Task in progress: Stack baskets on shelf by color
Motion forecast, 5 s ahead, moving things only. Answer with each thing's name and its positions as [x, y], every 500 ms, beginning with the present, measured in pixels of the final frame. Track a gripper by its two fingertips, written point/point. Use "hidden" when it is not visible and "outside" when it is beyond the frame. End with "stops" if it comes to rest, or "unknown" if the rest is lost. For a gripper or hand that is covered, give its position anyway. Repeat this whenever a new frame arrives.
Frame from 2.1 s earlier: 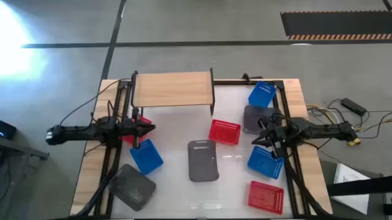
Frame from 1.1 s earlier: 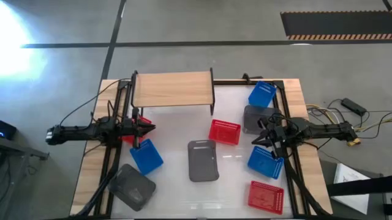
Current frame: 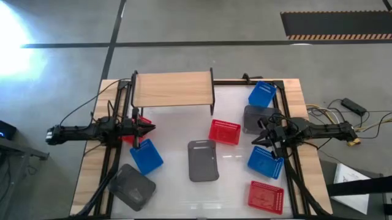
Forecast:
blue plastic basket: [146, 156] [146, 156] [146, 156] [146, 156] [146, 156] [146, 156] [146, 156] [146, 156] [153, 158] [160, 149] [154, 116]
robot's left gripper: [156, 127]/[157, 128] [156, 127]/[156, 128] [156, 127]/[156, 128] [147, 117]/[147, 118] [169, 123]/[169, 123] [163, 136]/[163, 137] [157, 162]/[160, 166] [153, 163]/[159, 169] [159, 167]/[160, 168] [176, 172]/[176, 172] [169, 111]/[169, 111]

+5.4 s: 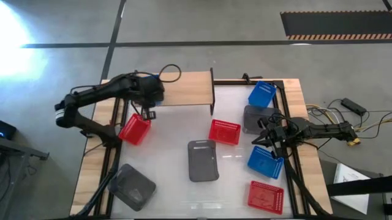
robot's left gripper: [152, 102]/[152, 102] [145, 101]/[145, 101] [144, 97]/[144, 100] [143, 88]/[145, 95] [155, 115]/[156, 121] [145, 136]/[147, 142] [134, 138]/[139, 143] [144, 141]/[146, 144] [148, 150]/[148, 150] [138, 141]/[139, 149] [145, 146]/[145, 147]

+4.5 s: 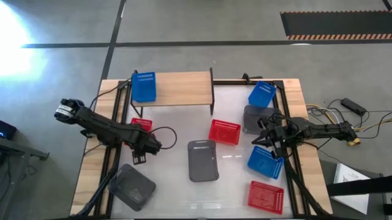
red plastic basket: [138, 133] [137, 136] [169, 129] [181, 114] [175, 95] [171, 87] stops
robot's left gripper: [138, 141]/[139, 149] [145, 146]/[145, 147] [178, 153]/[178, 153] [188, 104]/[188, 104] [180, 98]/[180, 98] [179, 96]/[179, 96] [177, 95]/[178, 96] [176, 92]/[177, 96] [174, 98]/[175, 102] [207, 161]/[206, 164] [209, 174]/[208, 182]

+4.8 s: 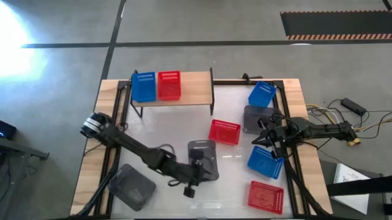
gray translucent bin: [203, 161] [204, 160] [204, 159] [205, 147] [203, 98] [195, 79] [197, 80] [197, 80] [195, 81] stops
robot's left gripper: [210, 174]/[209, 178] [206, 176]/[206, 187] [203, 181]/[203, 181] [202, 169]/[202, 169] [204, 113]/[204, 113] [196, 96]/[196, 96] [196, 98]/[196, 98] [195, 98]/[195, 98] [194, 98]/[194, 98] [195, 93]/[195, 99] [201, 102]/[201, 110]

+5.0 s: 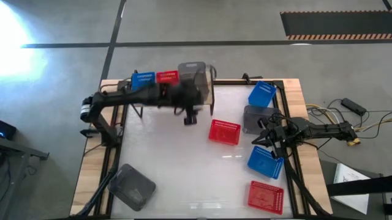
red plastic basket: [225, 132] [225, 132] [225, 132] [225, 132] [225, 132] [225, 132] [222, 131] [205, 137] [183, 143] [176, 143] [176, 143]
robot's left gripper: [201, 102]/[201, 110] [211, 155]/[211, 163] [208, 158]/[208, 166] [205, 159]/[205, 166] [203, 156]/[203, 163] [202, 155]/[203, 162] [201, 156]/[202, 163] [187, 156]/[189, 163] [167, 156]/[171, 163] [166, 158]/[169, 165] [186, 155]/[188, 162]
robot's right gripper: [252, 143]/[252, 143] [252, 143]/[252, 143] [253, 142]/[253, 142] [253, 138]/[253, 138] [236, 152]/[236, 152] [237, 149]/[233, 145] [232, 144]/[231, 143] [202, 157]/[202, 157] [177, 156]/[176, 155] [192, 157]/[190, 152] [217, 161]/[217, 159]

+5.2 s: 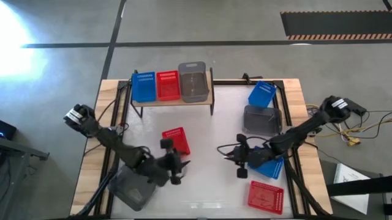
red plastic basket: [176, 143] [176, 143] [177, 141] [179, 137] [170, 94] [167, 76] [167, 78] stops
robot's left gripper: [188, 152]/[190, 159] [181, 151]/[184, 162] [180, 155]/[181, 157] [179, 151]/[179, 151] [166, 102]/[166, 102] [169, 88]/[169, 88] [169, 95]/[169, 95] [168, 92]/[169, 95] [168, 92]/[169, 97] [168, 94]/[168, 95] [166, 95]/[166, 95]

